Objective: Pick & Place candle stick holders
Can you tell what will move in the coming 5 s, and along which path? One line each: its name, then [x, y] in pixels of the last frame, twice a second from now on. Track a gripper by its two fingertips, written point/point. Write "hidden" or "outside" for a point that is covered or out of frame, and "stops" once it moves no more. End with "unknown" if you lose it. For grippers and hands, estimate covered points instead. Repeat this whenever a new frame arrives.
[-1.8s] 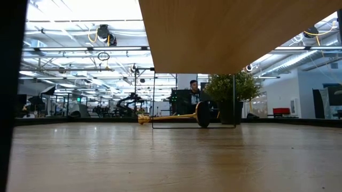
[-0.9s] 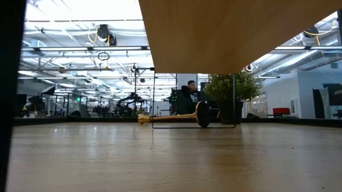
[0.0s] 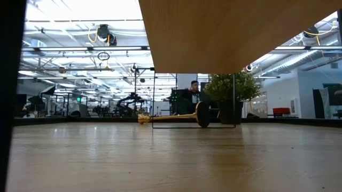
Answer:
robot's left gripper: outside [160, 44]/[160, 44] [153, 77]/[153, 77] [146, 90]/[146, 90] [149, 90]/[149, 90] [150, 92]/[146, 91] [134, 113]/[129, 111] [139, 103]/[135, 102] [158, 72]/[161, 71] [153, 70]/[159, 66] [157, 73]/[159, 71]

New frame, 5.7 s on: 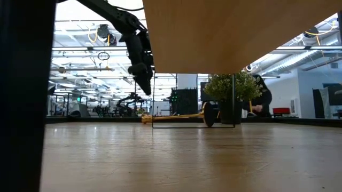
robot's left gripper: [151, 94]/[150, 94] [147, 99]/[149, 99] [144, 97]/[151, 93] [135, 106]/[143, 104] [137, 107]/[145, 105] [118, 109]/[125, 109] [108, 105]/[114, 105] [113, 75]/[115, 74] [117, 41]/[117, 40] [125, 28]/[125, 27] [135, 59]/[135, 58]

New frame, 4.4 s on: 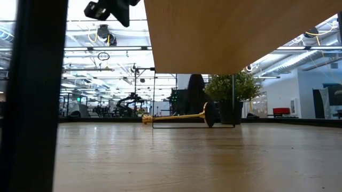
wooden shelf with black metal legs: [219, 37] [219, 37] [219, 37] [219, 37] [219, 37] [219, 37] [219, 37] [219, 37] [235, 37] stops
robot's left gripper: [125, 27]/[126, 27] [125, 58]/[126, 58] [143, 52]/[143, 52] [144, 50]/[144, 50] [146, 50]/[146, 50] [151, 48]/[151, 48] [148, 48]/[148, 48] [150, 49]/[150, 49] [161, 55]/[161, 55] [153, 68]/[153, 68] [152, 82]/[152, 82]

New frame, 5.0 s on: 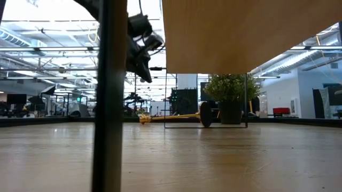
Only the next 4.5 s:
robot's left gripper: [152, 82]/[152, 82] [148, 92]/[148, 92] [157, 91]/[157, 91] [155, 95]/[155, 95] [155, 95]/[154, 95] [155, 98]/[151, 98] [157, 106]/[151, 108] [165, 103]/[161, 106] [162, 114]/[158, 116] [167, 112]/[163, 114]

